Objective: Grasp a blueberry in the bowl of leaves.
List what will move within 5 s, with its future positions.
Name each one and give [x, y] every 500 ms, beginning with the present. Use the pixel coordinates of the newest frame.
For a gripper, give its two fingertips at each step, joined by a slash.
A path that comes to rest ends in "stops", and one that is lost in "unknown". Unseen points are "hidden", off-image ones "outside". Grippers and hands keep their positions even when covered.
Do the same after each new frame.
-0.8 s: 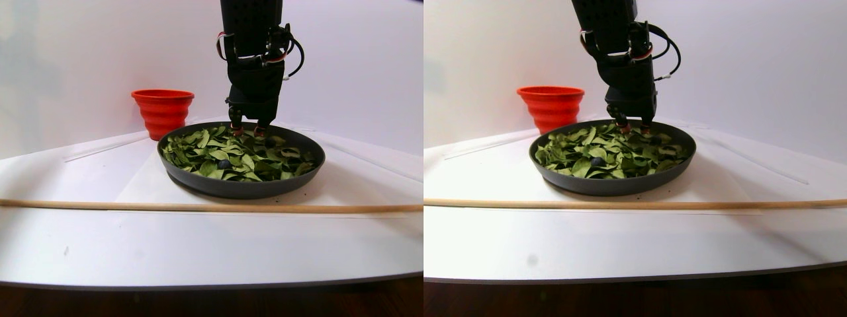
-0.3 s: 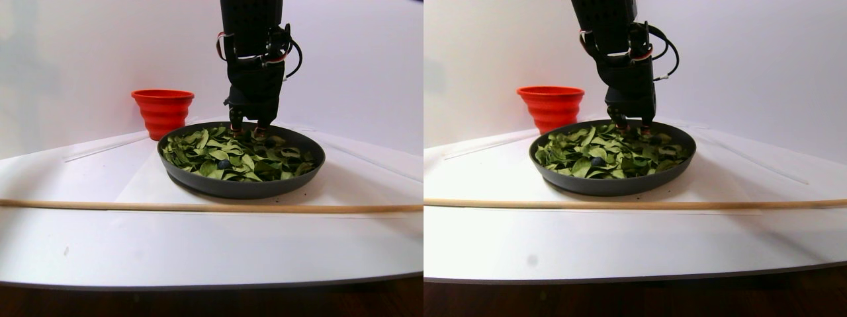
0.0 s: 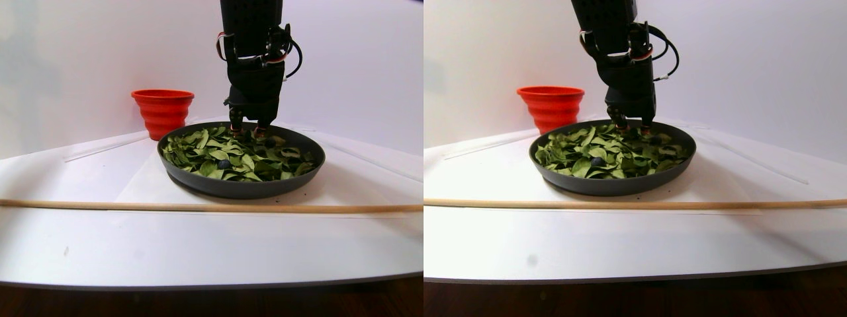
black robot gripper: [238, 137]/[257, 137] [238, 136]/[257, 136] [238, 133]/[259, 133] [247, 137]/[270, 137] [254, 136]/[277, 137] [258, 134]/[280, 135] [260, 136]/[282, 136] [261, 139]/[284, 139] stops

